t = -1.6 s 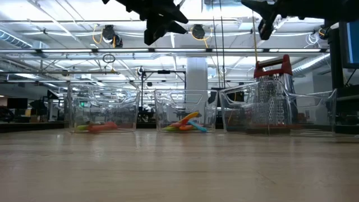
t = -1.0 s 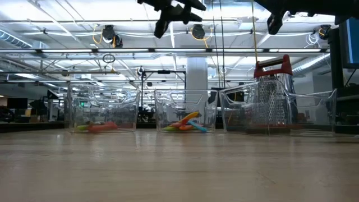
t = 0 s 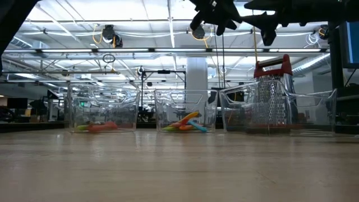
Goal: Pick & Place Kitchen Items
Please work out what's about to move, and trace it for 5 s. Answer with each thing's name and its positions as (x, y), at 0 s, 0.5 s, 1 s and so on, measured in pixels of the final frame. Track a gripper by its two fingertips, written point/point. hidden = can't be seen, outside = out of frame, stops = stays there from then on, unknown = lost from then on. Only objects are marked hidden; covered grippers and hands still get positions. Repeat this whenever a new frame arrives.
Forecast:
dark-handled kitchen utensil: (222, 25) (218, 28) (218, 32) (220, 30) (223, 30) (223, 35) (219, 39) (217, 38) (221, 43) (235, 57) (248, 71)
robot's left gripper: (237, 26)/(241, 22) (230, 29)/(235, 27) (230, 33)/(234, 30) (232, 30)/(236, 27) (235, 27)/(239, 24) (236, 36)/(241, 34) (233, 40)/(237, 38) (232, 40)/(236, 38) (229, 44)/(239, 40) (220, 50)/(236, 42) (200, 57)/(215, 52)
robot's right gripper: (245, 7)/(242, 17) (231, 12)/(231, 26) (227, 11)/(227, 25) (227, 7)/(227, 22) (227, 5)/(227, 20) (221, 19)/(224, 32) (222, 24)/(225, 34) (224, 28)/(224, 30) (227, 30)/(228, 32) (239, 38)/(240, 40) (246, 60)/(247, 61)

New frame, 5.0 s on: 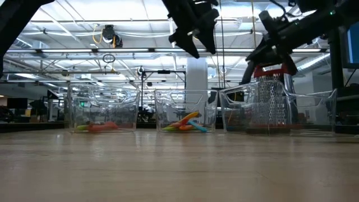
dark-handled kitchen utensil: (248, 71) (255, 81) (261, 90) (268, 99) (260, 87) (264, 74) (267, 66) (269, 63) (270, 74) (271, 84) (272, 93)
robot's left gripper: (200, 57)/(215, 52) (213, 56)/(227, 46) (213, 49)/(226, 36) (185, 41)/(196, 24) (178, 43)/(188, 26) (176, 47)/(186, 31) (176, 46)/(186, 32) (175, 48)/(184, 35) stops
robot's right gripper: (246, 60)/(247, 61) (254, 76)/(256, 77) (268, 87)/(269, 88) (266, 92)/(267, 93) (260, 83)/(262, 86) (270, 80)/(271, 82) (268, 63)/(269, 65) (276, 78)/(278, 80) (278, 88)/(280, 89) (277, 92)/(280, 95) (277, 92)/(281, 95)

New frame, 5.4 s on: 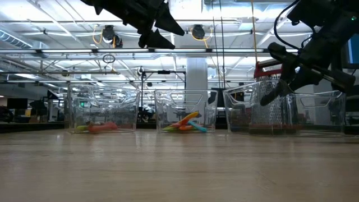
dark-handled kitchen utensil: (273, 94) (248, 128) stops
robot's left gripper: (176, 48)/(184, 35) (177, 47)/(185, 33) (176, 49)/(183, 35) (178, 46)/(186, 30) (178, 46)/(187, 28) (179, 44)/(189, 21) (183, 37)/(192, 13) (186, 32)/(191, 6) (168, 32)/(169, 7) (132, 29)/(128, 3) (124, 30)/(119, 3)
robot's right gripper: (277, 92)/(281, 95) (275, 92)/(287, 99) (272, 79)/(282, 87) (272, 36)/(277, 49) (288, 23)/(288, 37) (281, 28)/(281, 42) (272, 8)/(269, 22) (279, 7)/(272, 22) (291, 16)/(283, 29) (357, 57)/(341, 68) outside

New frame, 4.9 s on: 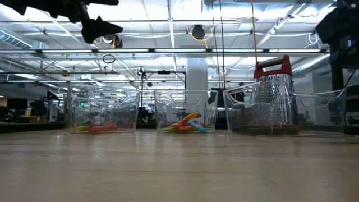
flat-bladed kitchen knife: hidden hidden hidden hidden hidden hidden hidden hidden (342, 92) (331, 11) hidden
robot's left gripper: (124, 29)/(120, 3) (124, 29)/(119, 3) (124, 30)/(119, 3) (124, 30)/(119, 3) (124, 30)/(119, 3) (124, 30)/(119, 3) (124, 30)/(119, 3) (124, 30)/(119, 3) (124, 30)/(119, 3) (124, 28)/(120, 1) (127, 16)/outside

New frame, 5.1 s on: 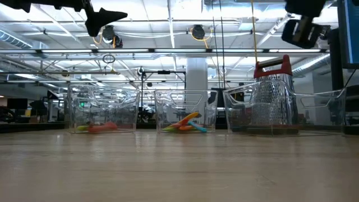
flat-bladed kitchen knife: hidden (230, 9) (224, 21) (220, 28) (220, 29) (221, 30) (221, 30) (220, 26) (220, 25) stops
robot's left gripper: (128, 15)/outside (146, 7)/outside (180, 3)/outside (208, 18)/outside (205, 31)/(222, 1) (203, 33)/(220, 4) (201, 33)/(218, 6) (205, 27)/outside (209, 21)/outside (226, 26)/outside (215, 32)/(236, 6)
robot's right gripper: outside (233, 10)/(232, 19) (221, 28)/(222, 35) (219, 32)/(220, 39) (219, 32)/(220, 38) (219, 32)/(220, 39) (219, 34)/(220, 40) (217, 27)/(218, 33) stops

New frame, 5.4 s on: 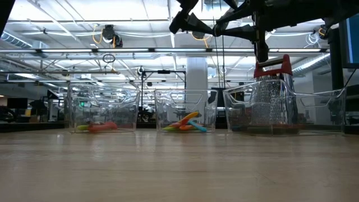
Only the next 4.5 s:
flat-bladed kitchen knife: (223, 22) (223, 21) (224, 22) (224, 22) (222, 24) (216, 23) (194, 16) (166, 3) hidden (242, 6)
robot's left gripper: (215, 33)/(237, 10) (215, 34)/(233, 15) (226, 27)/(229, 24) (230, 35)/(243, 19) (232, 33)/(236, 28) (230, 34)/(234, 29) (209, 27)/(213, 23) (190, 9)/(193, 4) outside outside
robot's right gripper: (217, 25)/(218, 32) (217, 25)/(218, 32) (218, 27)/(219, 34) (217, 25)/(218, 31) (218, 30)/(219, 36) (217, 24)/(220, 40) (224, 2)/(222, 30) outside/(231, 4) outside outside

